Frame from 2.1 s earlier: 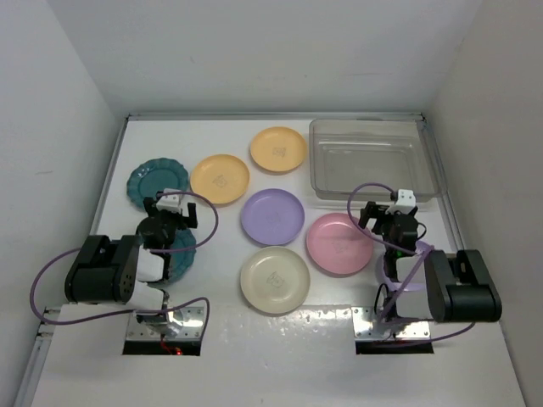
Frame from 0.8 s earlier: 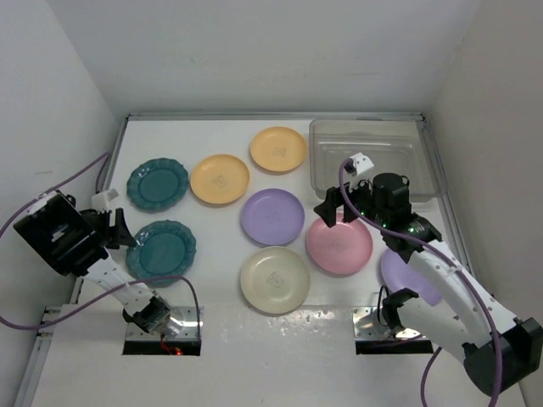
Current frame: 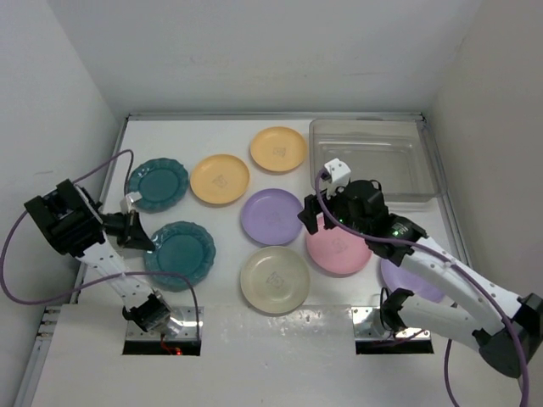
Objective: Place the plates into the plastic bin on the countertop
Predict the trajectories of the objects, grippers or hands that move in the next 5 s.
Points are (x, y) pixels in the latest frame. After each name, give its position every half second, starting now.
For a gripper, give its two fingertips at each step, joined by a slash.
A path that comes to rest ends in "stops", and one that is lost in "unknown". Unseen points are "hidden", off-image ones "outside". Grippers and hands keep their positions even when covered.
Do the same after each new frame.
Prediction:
teal scalloped plate: (179, 255) (200, 209) (218, 186) (226, 186) (253, 176) (337, 144) (363, 161) (364, 169) stops
robot's left gripper: (156, 247)/(156, 247) (186, 190)/(186, 190) (216, 164)/(216, 164) (219, 164)/(219, 164) (188, 124)/(209, 139) (160, 137)/(183, 145) (143, 141)/(167, 148) (115, 173)/(140, 171) (127, 193)/(139, 187) (145, 189)/(145, 189) (143, 172)/(143, 172)
robot's right gripper: (299, 214)/(322, 200) (273, 213)/(288, 200) (249, 185)/(263, 171) (250, 182)/(251, 180) (272, 157)/(274, 157) (364, 132)/(365, 133) (387, 160)/(388, 163) (389, 141)/(409, 161) (363, 132)/(392, 144) (371, 128)/(400, 142) (335, 142)/(364, 142)

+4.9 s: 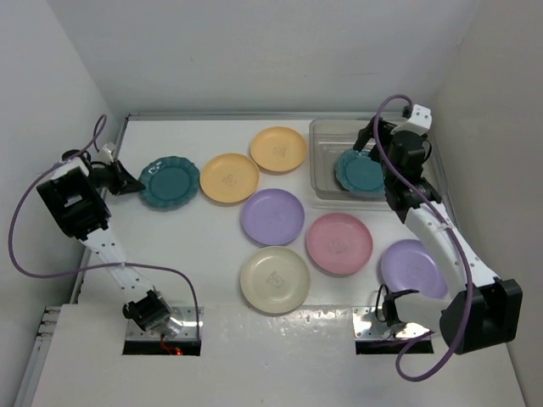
teal scalloped plate: (169, 181) (166, 175) (187, 180) (209, 185) (211, 191) (273, 154) (344, 136) (376, 167) (368, 168) stops
robot's left gripper: (145, 187)/(145, 187) (152, 149)/(152, 149) (186, 155)/(186, 155) (211, 166)/(211, 166) (211, 162)/(211, 162) (162, 123)/(188, 138) (123, 128)/(153, 135) (122, 136)/(151, 142) (126, 139)/(154, 145) (127, 139)/(155, 145) (139, 138)/(165, 146)
robot's right gripper: (362, 131)/(391, 141) (299, 164)/(320, 154) (263, 173)/(280, 158) (241, 170)/(252, 158) (229, 182)/(229, 181) (261, 162)/(262, 161) (380, 151)/(382, 153) (389, 175)/(391, 178) (379, 171)/(395, 187) (380, 167)/(408, 175) (422, 247)/(442, 274)

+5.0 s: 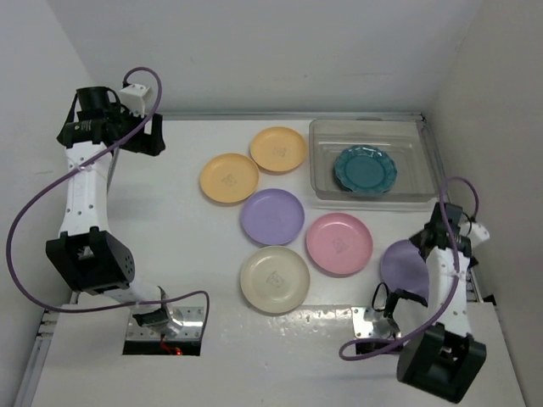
purple plate: (413, 268) (413, 268) (415, 266) (436, 249) (437, 196) (379, 166) (370, 164) stops
robot's left gripper: (139, 138)/(165, 146) (155, 140)/(179, 149) (155, 142)/(179, 151) (156, 142)/(180, 151) (156, 138)/(179, 147) (153, 142)/(177, 150) (151, 150)/(175, 157) (152, 151)/(175, 158) (154, 154)/(177, 161) stops
robot's right gripper: (422, 248)/(442, 274) (433, 283)/(437, 307) (429, 297)/(430, 307) (446, 290)/(446, 291) (465, 241)/(465, 242) (398, 180)/(398, 181) (394, 180)/(395, 181) (381, 169)/(403, 185) (370, 210)/(392, 219) (369, 248)/(373, 250) (370, 244)/(370, 244)

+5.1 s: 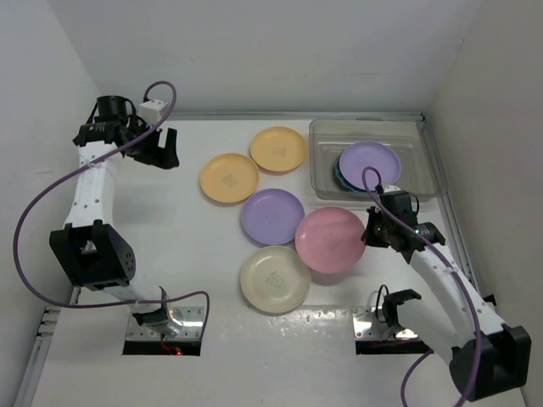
pink plate: (331, 240) (342, 172) (368, 157) (371, 164) stops
cream plate: (275, 280) (275, 280) (275, 280) (275, 280) (275, 280) (275, 280) (274, 283) (257, 240) (345, 149) (365, 156) (371, 165)
robot's left gripper: (156, 155)/(179, 163) (158, 152)/(180, 160) (156, 157)/(179, 164) (157, 160)/(179, 167) (157, 160)/(179, 167) (155, 168)/(179, 176) (152, 172)/(176, 180) (151, 173)/(175, 181) stops
robot's right gripper: (364, 237)/(365, 238) (377, 179)/(378, 179) (402, 165)/(402, 166) (390, 168)/(406, 177) (383, 165)/(409, 174) (300, 238)/(319, 229) (299, 266)/(300, 265) (288, 220)/(289, 219) (383, 156)/(383, 156) (394, 169)/(395, 170) (391, 168)/(403, 175)

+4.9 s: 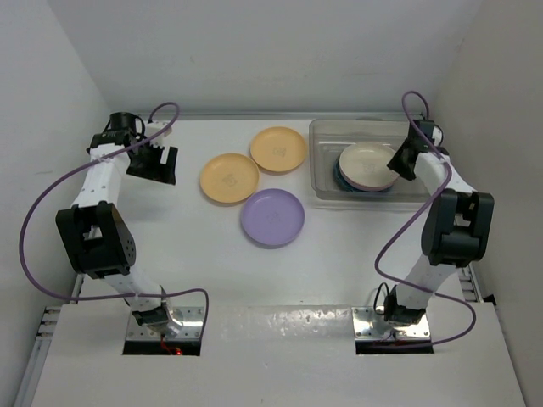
purple plate: (272, 217) (272, 217) (272, 217) (273, 217) (275, 230) (326, 149) (363, 149) (370, 161) stops
orange plate: (229, 178) (229, 178) (229, 178) (229, 178) (229, 178) (229, 178) (229, 178) (229, 178) (229, 178) (228, 180) (245, 185)
robot's left gripper: (151, 177)/(175, 182) (152, 176)/(175, 181) (152, 179)/(176, 185) (153, 187)/(176, 193) (151, 186)/(175, 193) (149, 186)/(173, 192) (146, 188)/(170, 194) (145, 186)/(169, 191) (161, 180)/(183, 185) (200, 179)/(206, 180) (221, 174)/(221, 174)
robot's right gripper: (393, 169)/(402, 175) (381, 165)/(403, 172) (291, 206)/(313, 203) (298, 226)/(309, 227) (306, 228)/(307, 228) (354, 157)/(355, 157) (394, 164)/(394, 165) (386, 170)/(405, 183) (323, 160)/(348, 163) (316, 170)/(342, 171) (288, 185)/(310, 179)

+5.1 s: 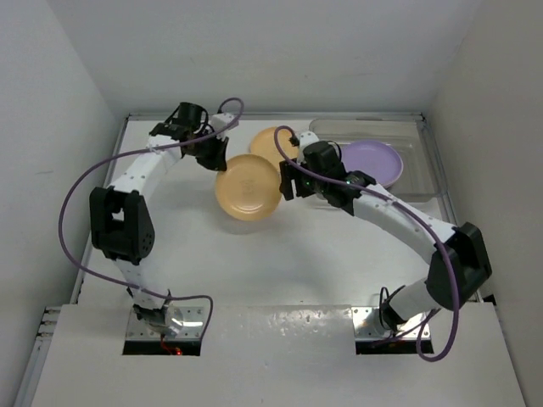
orange plate: (249, 187) (259, 190) (277, 170) (369, 141) (372, 161) stops
orange plate: (278, 149) (278, 149) (278, 149) (278, 149) (278, 149) (278, 149) (270, 159) (260, 173) (265, 177) (292, 171) (370, 142)
robot's left gripper: (227, 169)/(227, 169) (240, 169)/(240, 169) (226, 155)/(243, 170) (197, 146)/(220, 156) (202, 150)/(224, 159) (244, 142)/(265, 149) (257, 152)/(257, 152) (237, 141)/(237, 141) (253, 152)/(253, 152) (251, 146)/(261, 159) (234, 144)/(252, 158)
robot's right gripper: (283, 187)/(303, 180) (285, 181)/(291, 180) (304, 168)/(305, 168) (393, 161)/(394, 162) (384, 168)/(401, 183) (386, 166)/(409, 179) (374, 157)/(400, 166) (304, 169)/(327, 164) (297, 169)/(303, 168) (304, 169)/(305, 169) (391, 160)/(391, 160)

